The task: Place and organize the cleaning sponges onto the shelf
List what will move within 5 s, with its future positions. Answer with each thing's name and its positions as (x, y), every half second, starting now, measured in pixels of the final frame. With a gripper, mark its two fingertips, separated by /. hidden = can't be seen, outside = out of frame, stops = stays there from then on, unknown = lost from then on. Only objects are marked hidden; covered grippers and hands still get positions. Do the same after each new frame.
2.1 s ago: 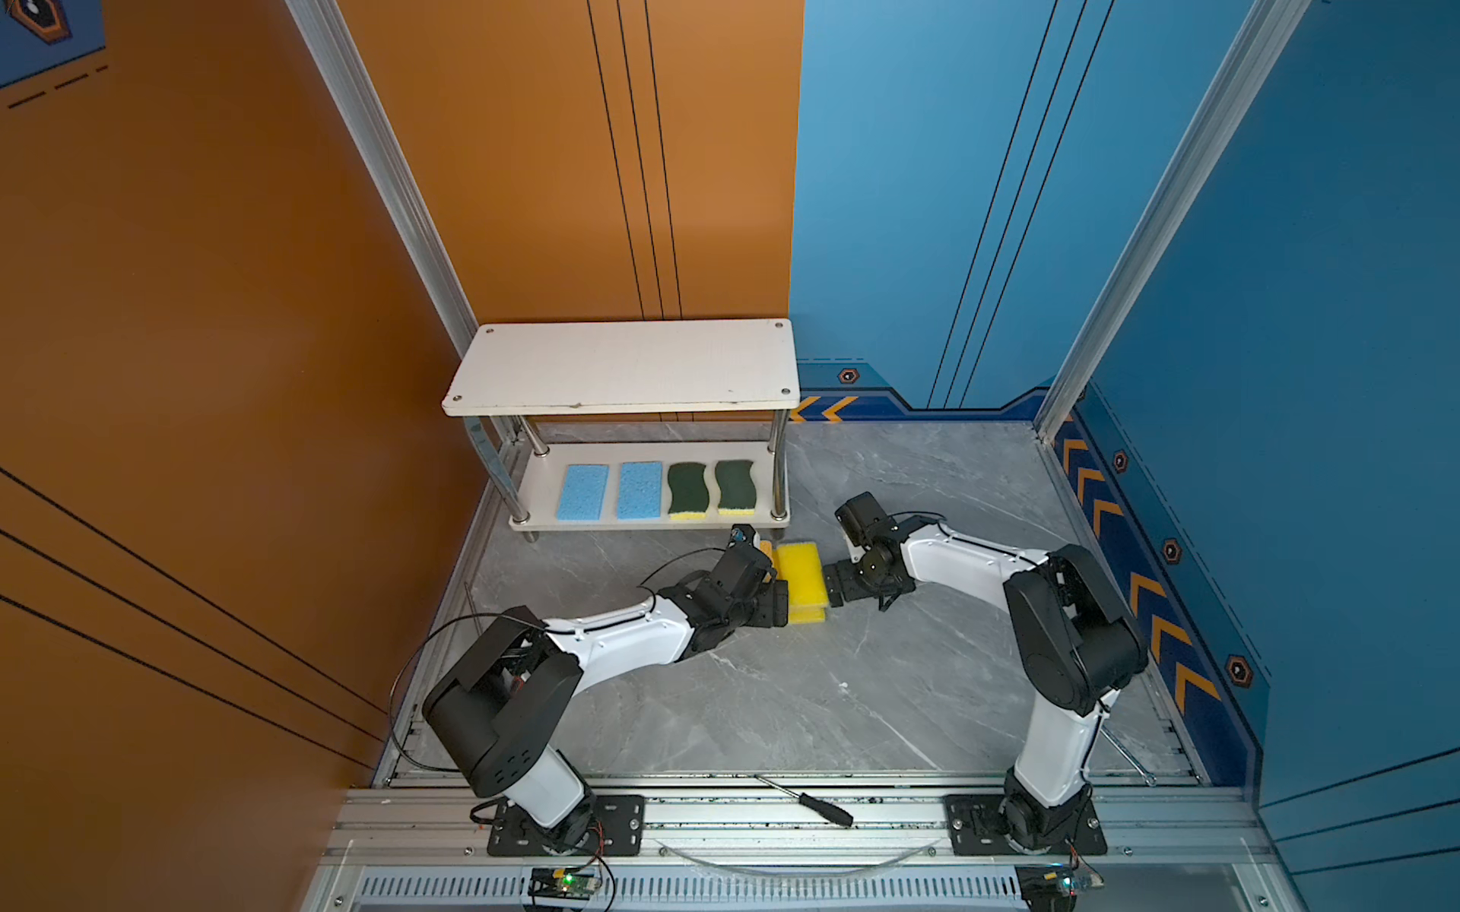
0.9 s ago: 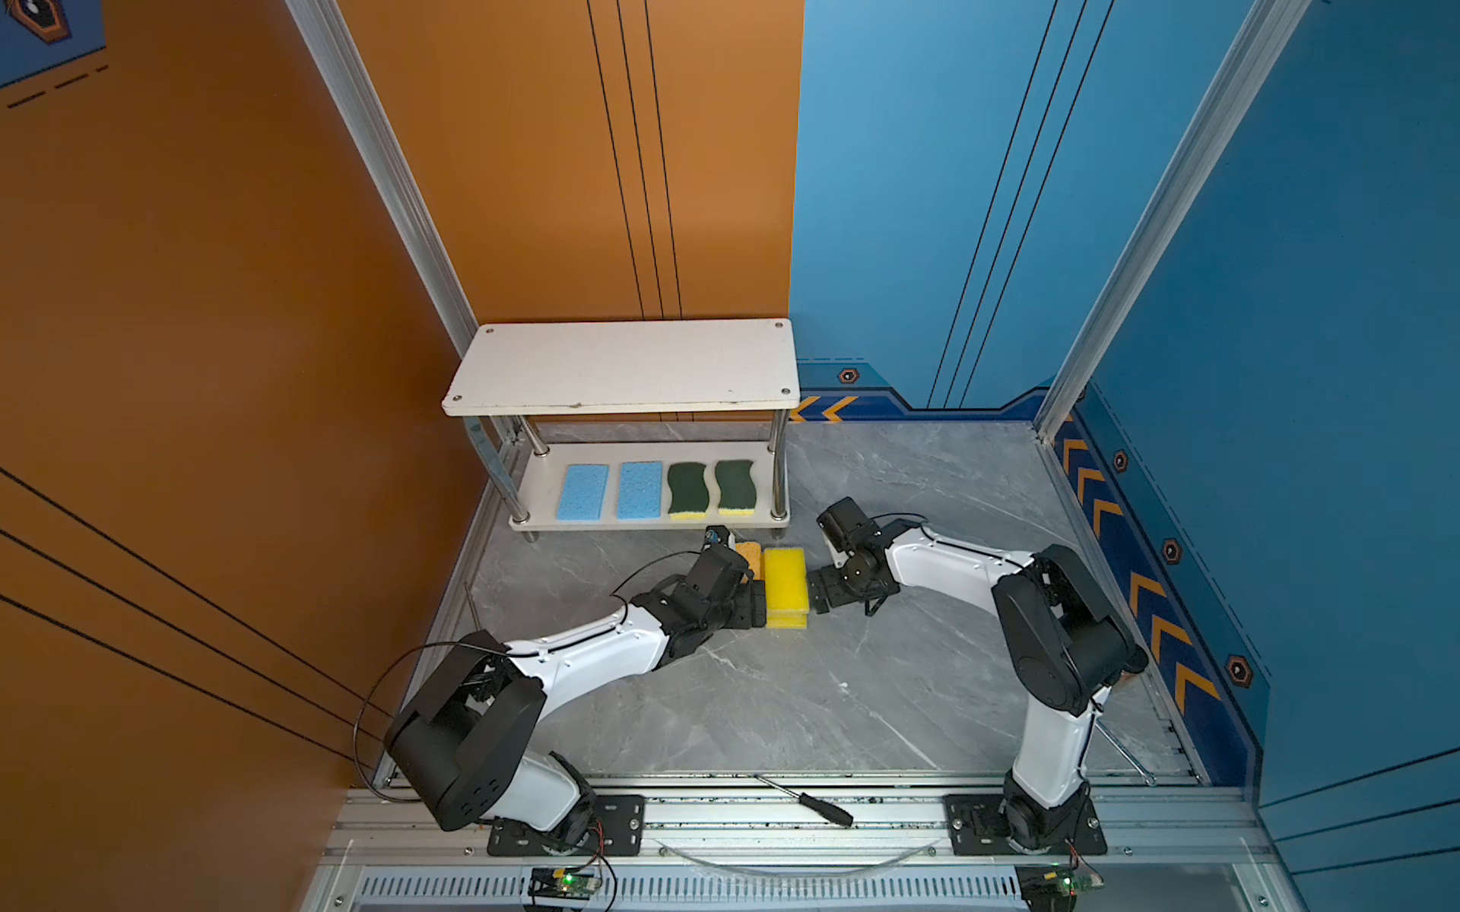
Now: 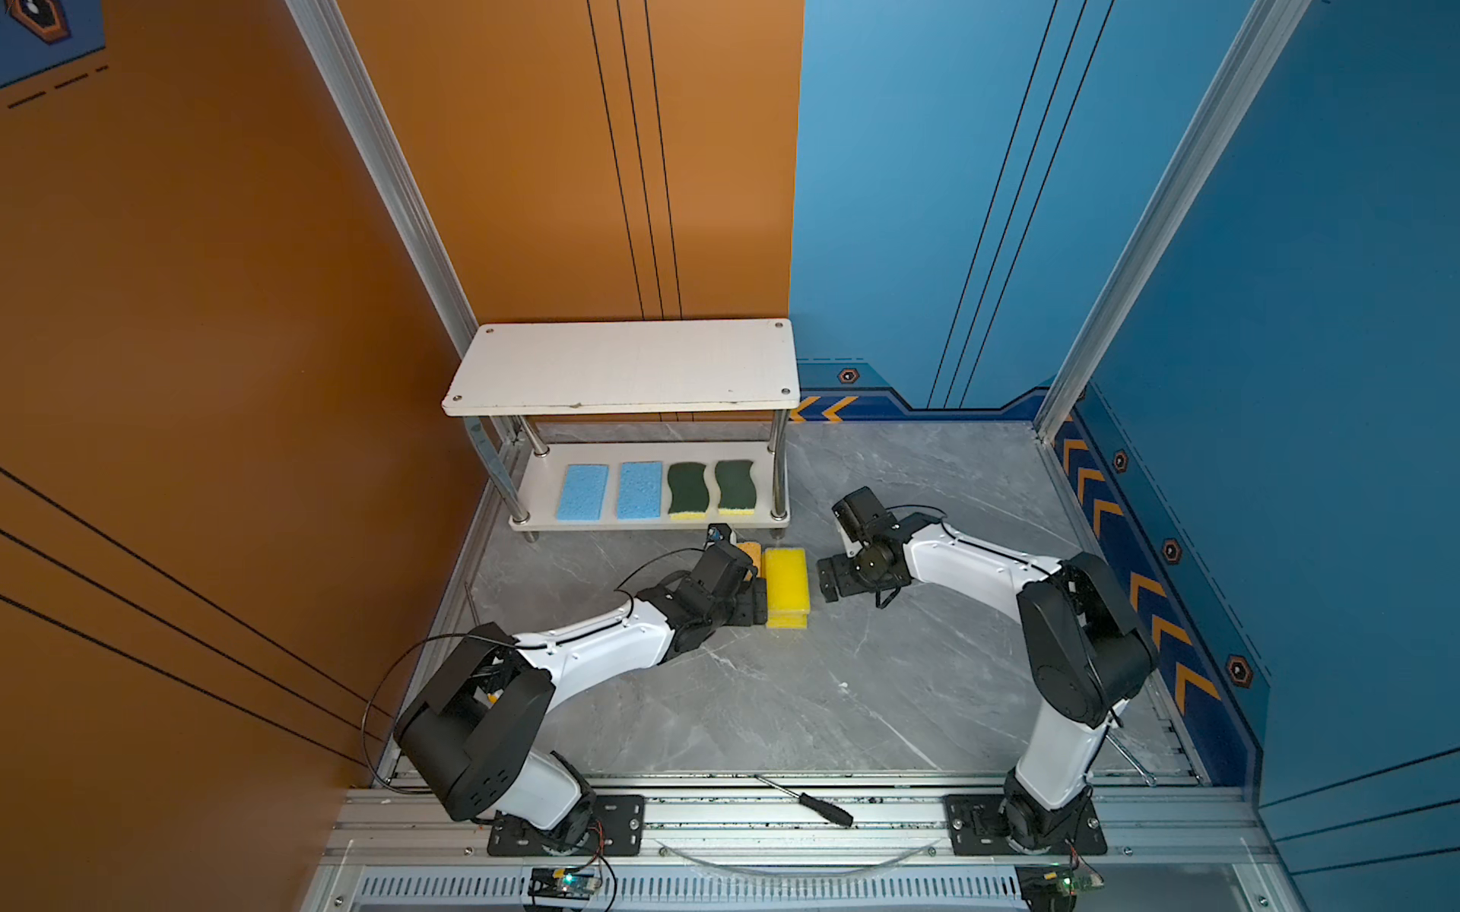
orange porous sponge: (746, 572) (745, 572) (737, 572) (737, 572) (732, 572) (726, 570) (725, 570) (725, 570) (725, 570) (726, 567) (727, 547)
robot's left gripper: (715, 592)/(763, 592) (715, 593)/(762, 594) (708, 592)/(755, 592) (704, 594)/(752, 594) (696, 598)/(744, 599) (681, 595)/(730, 598) (687, 586)/(735, 590) (695, 584)/(738, 590) (700, 586)/(734, 591) (700, 583)/(730, 587) (702, 566)/(733, 571)

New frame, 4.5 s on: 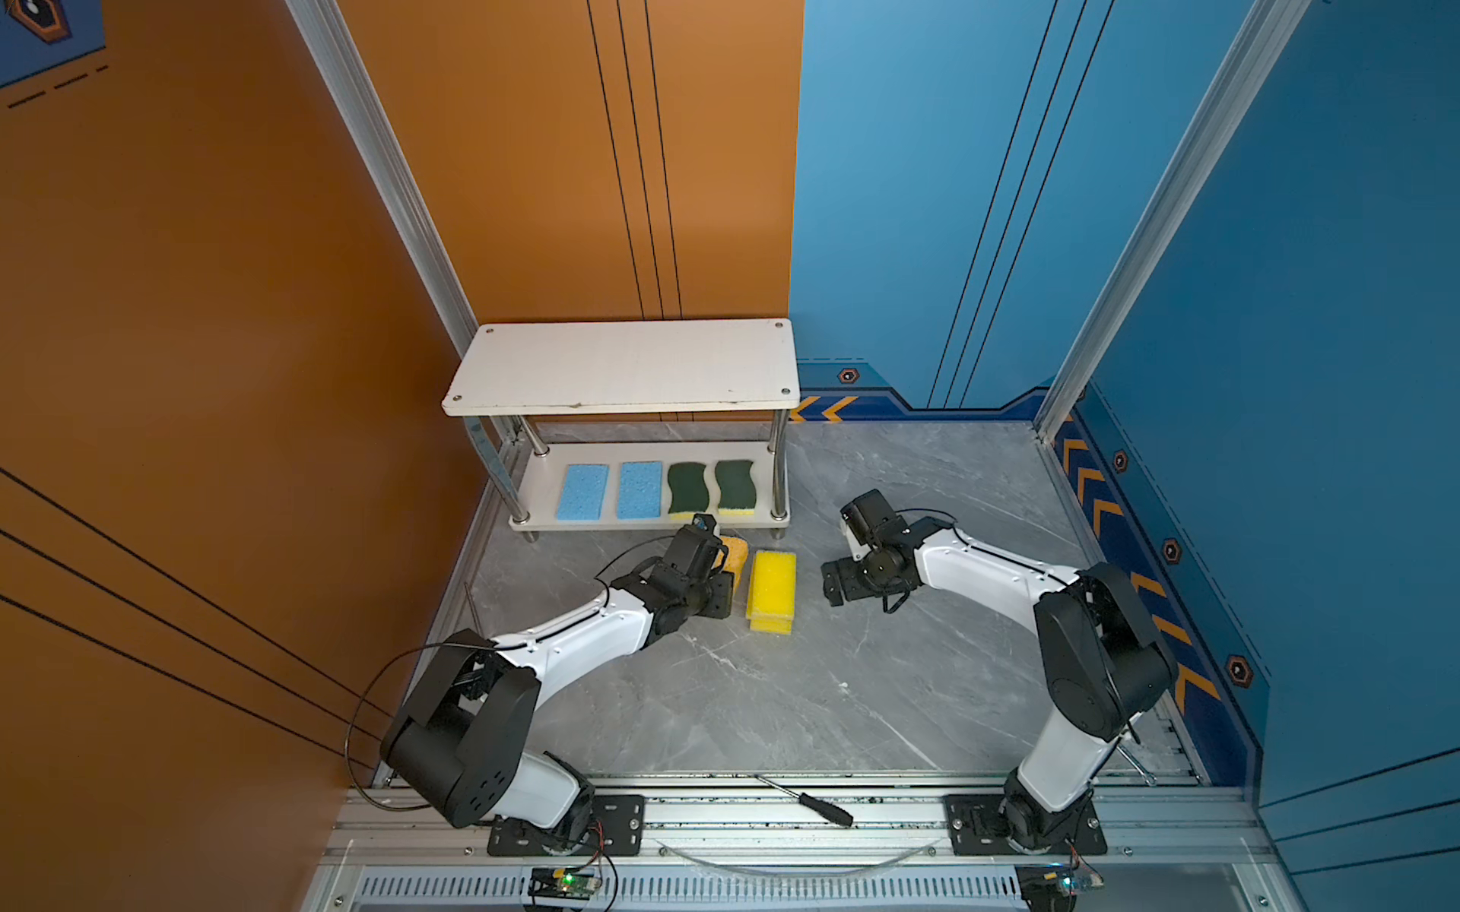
orange porous sponge: (725, 568) (728, 549) (721, 511) (720, 476) (747, 399) (755, 342) (742, 338) (743, 345) (748, 344) hidden hidden
robot's left gripper: (700, 583)/(731, 587) (702, 568)/(733, 573) (690, 536)/(722, 542) (696, 504)/(729, 513) (724, 428)/(759, 438) (734, 359)/(774, 360) (717, 374)/(754, 368) stops

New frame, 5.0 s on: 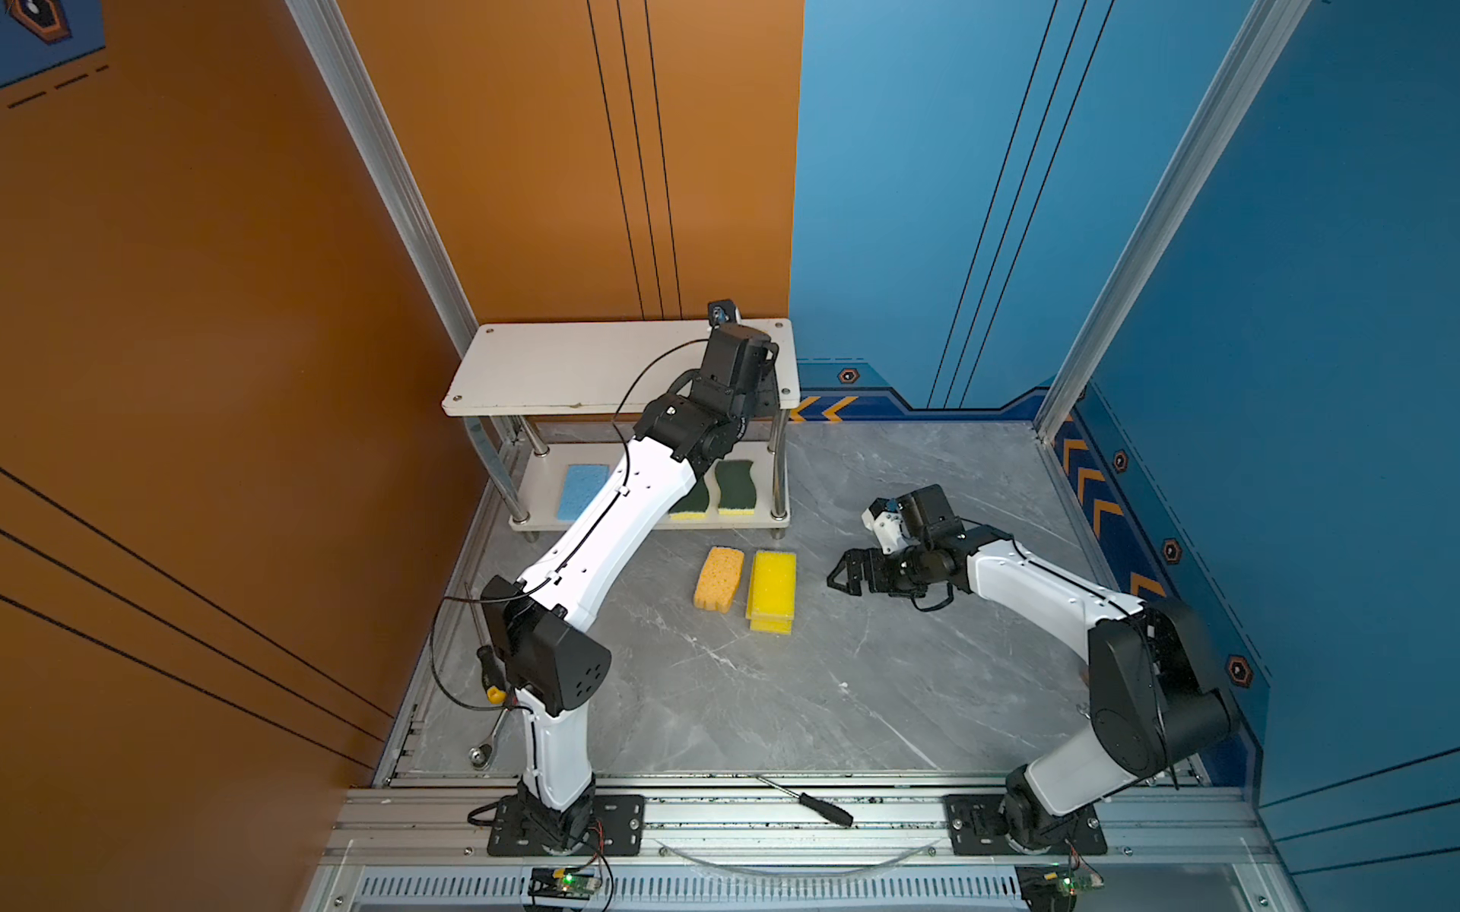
orange porous sponge: (719, 579) (719, 579) (719, 579) (719, 579) (719, 579) (719, 579) (719, 579) (719, 579) (719, 579) (721, 573) (717, 541)
robot's left gripper: (726, 378)/(765, 373) (718, 378)/(771, 371) (724, 384)/(791, 386) (689, 511)/(750, 524) (673, 572)/(730, 579) (686, 585)/(740, 589) (691, 596)/(742, 600) (691, 596)/(741, 600) (702, 597)/(731, 598) (699, 594)/(728, 596) (701, 568)/(733, 571)

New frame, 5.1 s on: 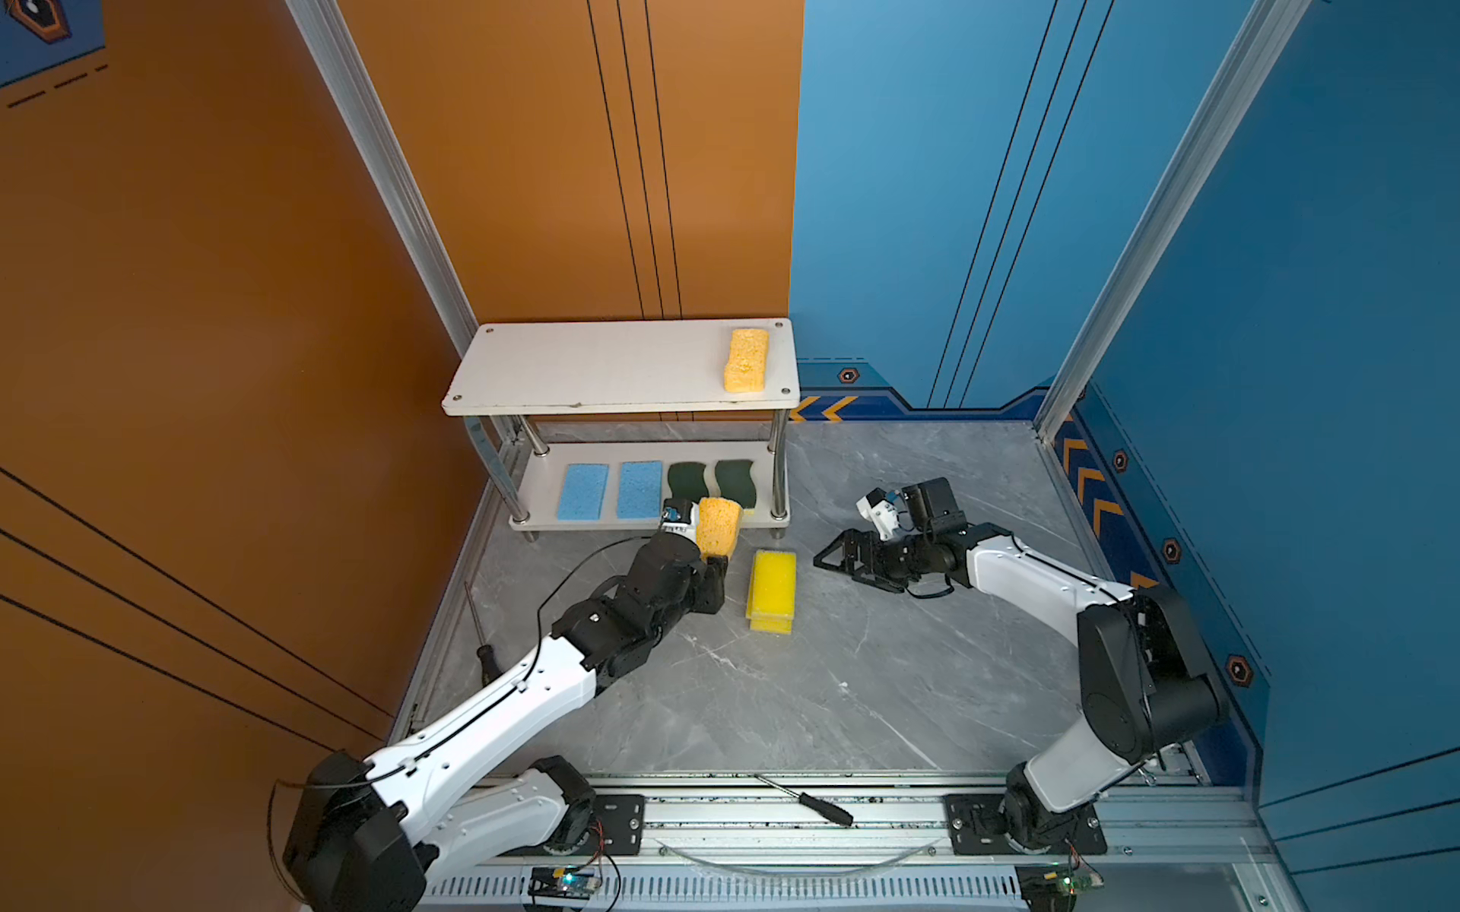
orange porous sponge: (716, 534) (687, 459) (679, 375) (686, 342) (691, 343) (689, 347) (691, 347) stops
robot's left gripper: (693, 560)/(726, 562) (659, 481)/(698, 484) (644, 383)/(684, 381) (666, 374)/(702, 368) stops

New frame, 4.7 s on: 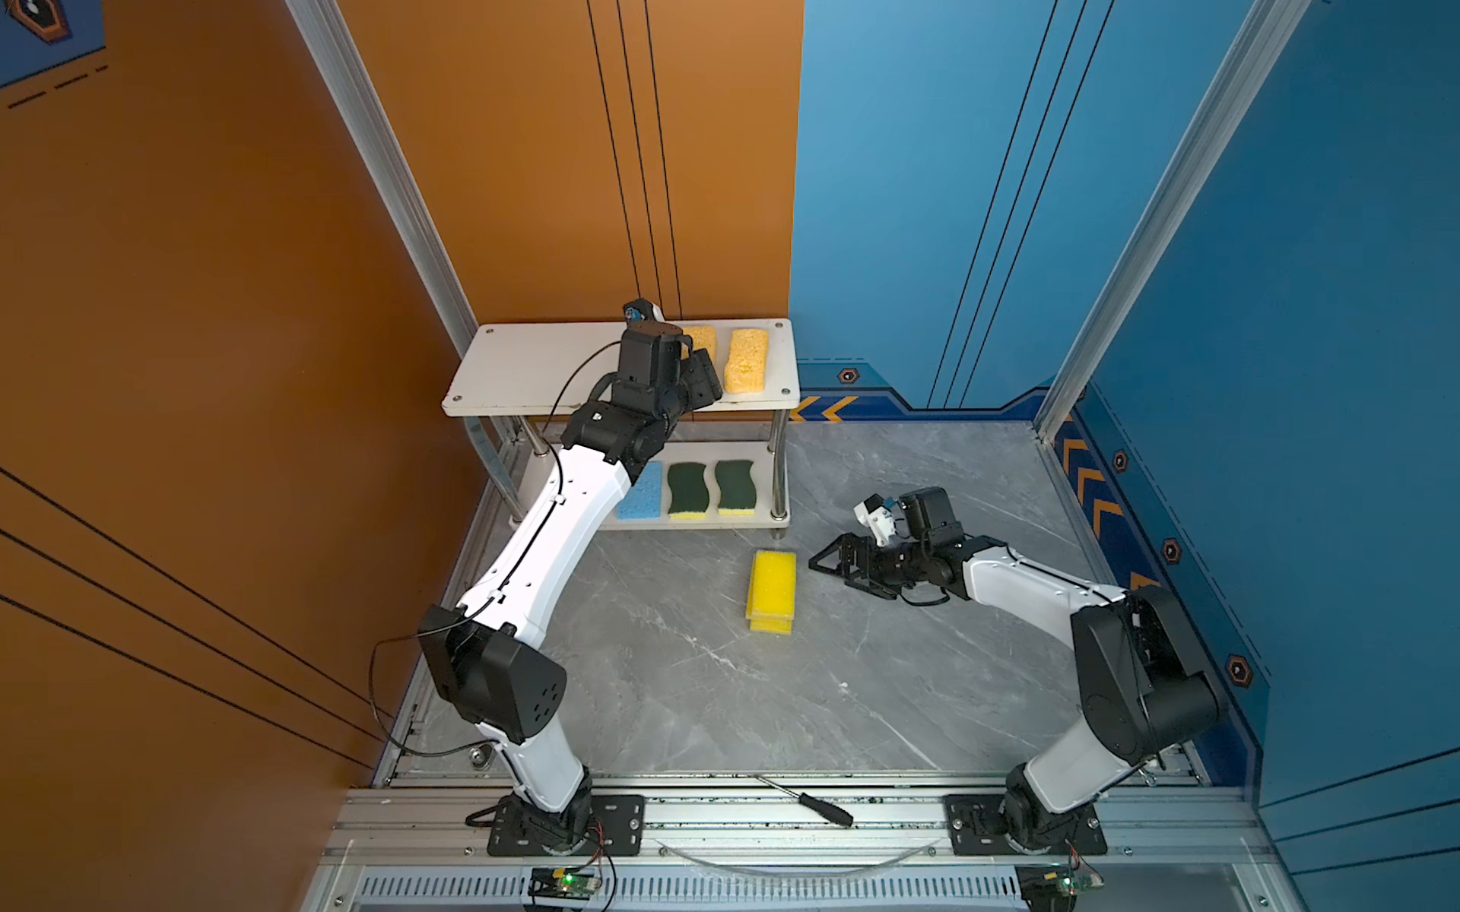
robot's left gripper: (666, 378)/(709, 363) (668, 378)/(711, 362) (667, 382)/(714, 364) (650, 394)/(707, 372) (643, 452)/(711, 444) (675, 567)/(735, 567) (675, 585)/(734, 581) (675, 589)/(733, 584) (681, 590)/(739, 591) (718, 589)/(776, 596) (737, 581)/(791, 588)
robot's right gripper: (812, 565)/(845, 581) (812, 565)/(845, 581) (812, 565)/(845, 581) (812, 564)/(844, 580) (819, 576)/(862, 583) (816, 594)/(866, 589) (809, 615)/(860, 599) (791, 626)/(840, 605) (794, 625)/(842, 601) (824, 590)/(873, 573) (837, 591)/(888, 579)

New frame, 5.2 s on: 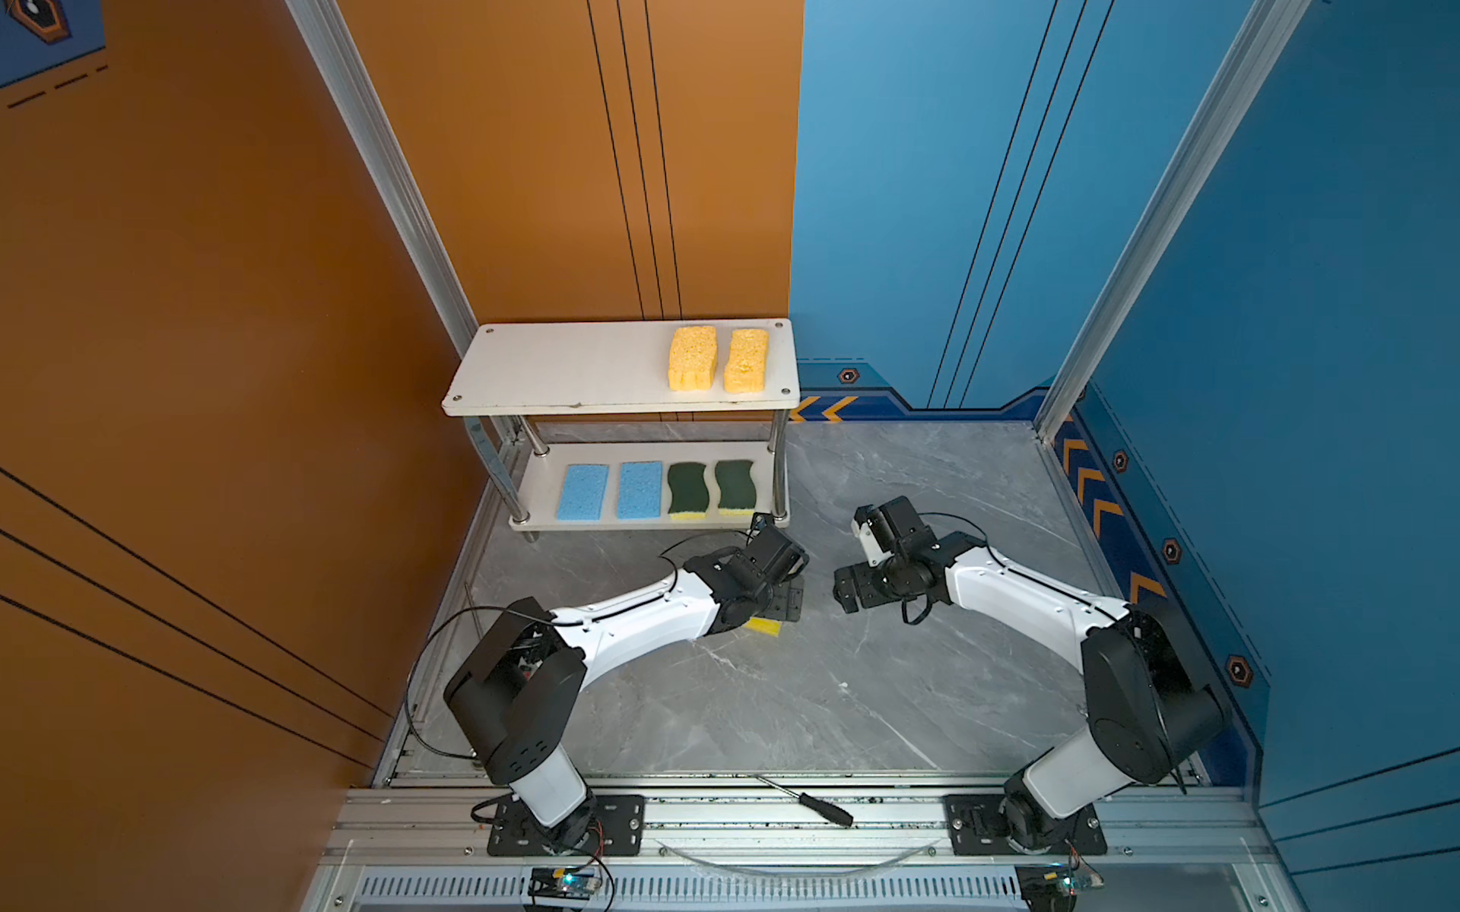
yellow rectangular sponge: hidden hidden hidden hidden hidden hidden hidden (702, 483) (644, 414) (607, 357) (609, 344)
robot's left gripper: (741, 586)/(794, 594) (747, 592)/(799, 601) (751, 596)/(797, 604) (753, 598)/(790, 604) (756, 596)/(787, 601) (756, 590)/(789, 596) (731, 559)/(766, 564) (673, 504)/(710, 504) (621, 442)/(662, 440) (582, 388)/(625, 383) (591, 367)/(629, 363)

